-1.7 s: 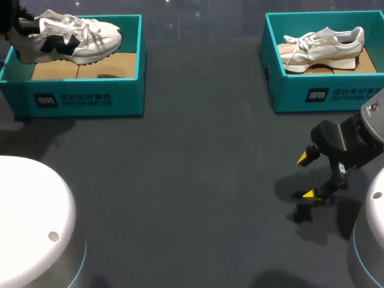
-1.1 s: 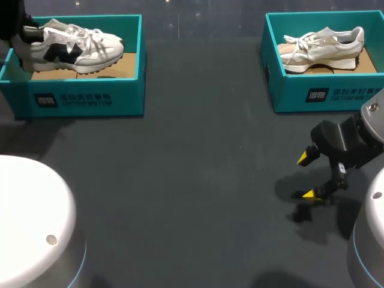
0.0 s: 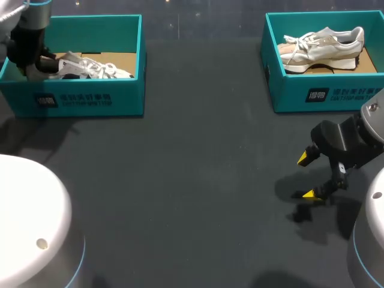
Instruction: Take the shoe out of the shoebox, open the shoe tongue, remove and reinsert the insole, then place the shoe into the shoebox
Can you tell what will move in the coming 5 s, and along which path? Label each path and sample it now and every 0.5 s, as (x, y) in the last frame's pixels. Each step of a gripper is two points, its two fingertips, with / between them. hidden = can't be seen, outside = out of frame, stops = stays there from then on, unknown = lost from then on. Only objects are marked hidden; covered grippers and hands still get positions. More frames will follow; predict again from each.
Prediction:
robot's left gripper: (30, 76)/(26, 75) (34, 80)/(30, 78) (36, 84)/(31, 83) (40, 86)/(28, 83) (47, 77)/(24, 74) (44, 59)/(13, 56) (24, 42)/outside (15, 35)/outside stops
robot's right gripper: (306, 199)/(301, 169) (306, 199)/(301, 169) (306, 199)/(301, 169) (306, 199)/(301, 169) (306, 199)/(301, 169) (306, 199)/(301, 169) (306, 199)/(301, 169) (306, 199)/(301, 169) (313, 171)/(313, 143) (332, 107)/(340, 87) (331, 90)/(346, 73)

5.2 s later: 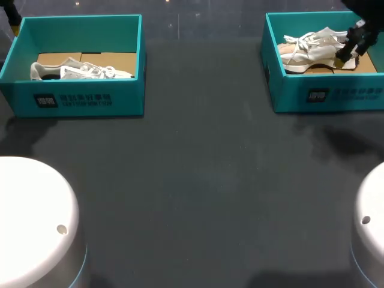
robot's right gripper: (336, 69)/(356, 56) (357, 33)/(383, 28) (355, 20)/(382, 14) (344, 21)/(371, 14) (346, 20)/(374, 15) (347, 28)/(374, 25) (346, 37)/(374, 34) (348, 43)/(371, 41) (348, 49)/(369, 48) stops

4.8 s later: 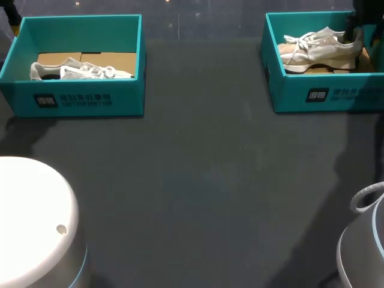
white and beige sneaker: (322, 51) (322, 51) (323, 49) (324, 45) (326, 41) (329, 31) (332, 14) (335, 0) (311, 18) (288, 36) (264, 53)
robot's right gripper: (349, 48)/(369, 47) (349, 50)/(368, 48) (353, 52)/(364, 50) (358, 48)/(364, 48) (365, 43)/(371, 43) (369, 33)/(375, 32) (375, 14)/(381, 13) outside outside (355, 10)/(362, 9) (321, 53)/(329, 52)

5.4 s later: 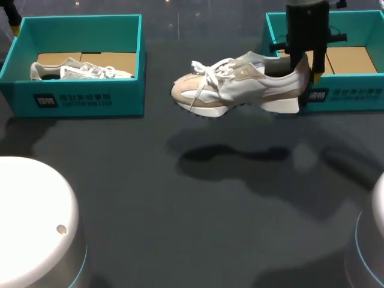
white and beige sneaker: (242, 85) (219, 130) (206, 159) (206, 168) (204, 179) (203, 183) stops
robot's right gripper: (301, 85)/(310, 84) (283, 126)/(292, 125) (270, 154)/(278, 153) (265, 164)/(273, 164) (261, 176)/(268, 176) (256, 181)/(263, 180) (251, 181)/(262, 181) (234, 176)/(265, 174) (245, 155)/(274, 144) (261, 155)/(278, 134) (267, 152)/(275, 128)

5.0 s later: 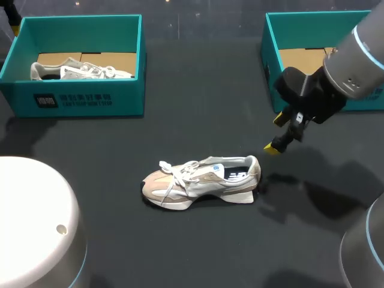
robot's right gripper: (267, 152)/(275, 128) (289, 162)/(293, 136) (297, 166)/(298, 139) (317, 176)/(314, 148) (317, 180)/(314, 151) (311, 184)/(309, 158) (305, 184)/(303, 158) (289, 187)/(289, 161) (273, 187)/(273, 161) (263, 190)/(264, 165) (257, 194)/(258, 168)

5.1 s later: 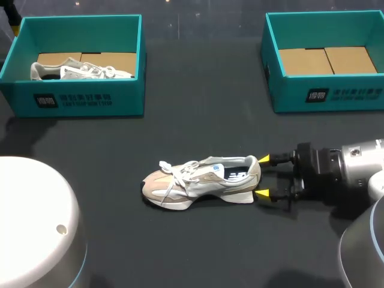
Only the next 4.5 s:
robot's left gripper: (14, 34)/outside (14, 34)/outside (14, 34)/outside (14, 34)/outside (14, 34)/outside (14, 34)/outside (14, 34)/outside (14, 34)/outside (14, 39)/outside (30, 54)/outside
robot's right gripper: (256, 195)/(257, 168) (252, 196)/(253, 169) (247, 196)/(247, 169) (243, 196)/(242, 169) (238, 196)/(237, 169) (236, 195)/(235, 171) stops

